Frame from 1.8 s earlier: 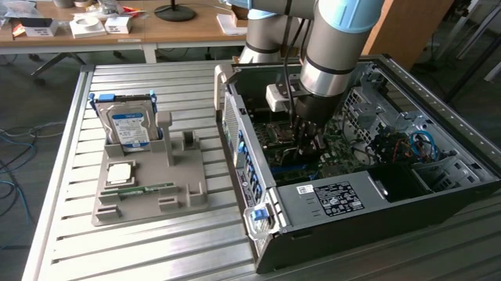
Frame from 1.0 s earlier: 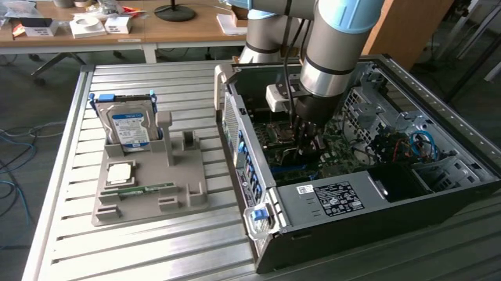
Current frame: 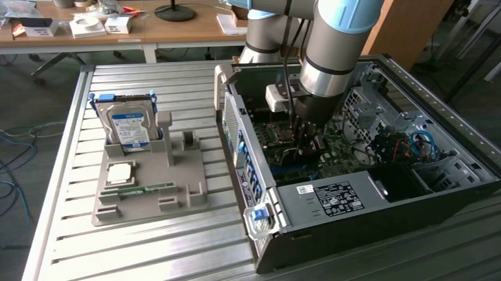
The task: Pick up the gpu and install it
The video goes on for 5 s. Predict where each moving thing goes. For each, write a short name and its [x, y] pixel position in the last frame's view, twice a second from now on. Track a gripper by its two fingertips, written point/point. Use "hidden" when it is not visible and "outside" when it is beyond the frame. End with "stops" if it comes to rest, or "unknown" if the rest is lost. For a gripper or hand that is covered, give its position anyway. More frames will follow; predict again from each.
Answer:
gripper: [296, 150]/[299, 156] [296, 150]/[299, 156] [296, 150]/[299, 156] [295, 149]/[299, 157] [295, 147]/[300, 158] [296, 145]/[301, 156] [298, 140]/[303, 151] [298, 138]/[304, 149] [299, 136]/[304, 147] stops

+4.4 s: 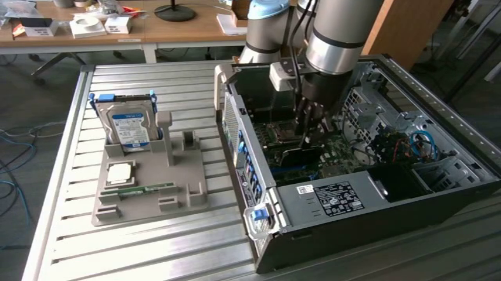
gripper: [299, 134]/[305, 145] [300, 133]/[305, 144] [300, 131]/[305, 142] [300, 130]/[306, 141] [300, 129]/[306, 140] [301, 127]/[307, 138] stops

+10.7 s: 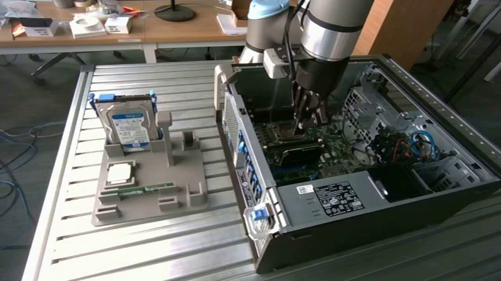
gripper: [298, 131]/[298, 132] [297, 132]/[298, 132] [296, 135]/[296, 135] [295, 138]/[295, 138] [293, 141]/[293, 141] [292, 141]/[292, 141] [291, 142]/[291, 142] stops

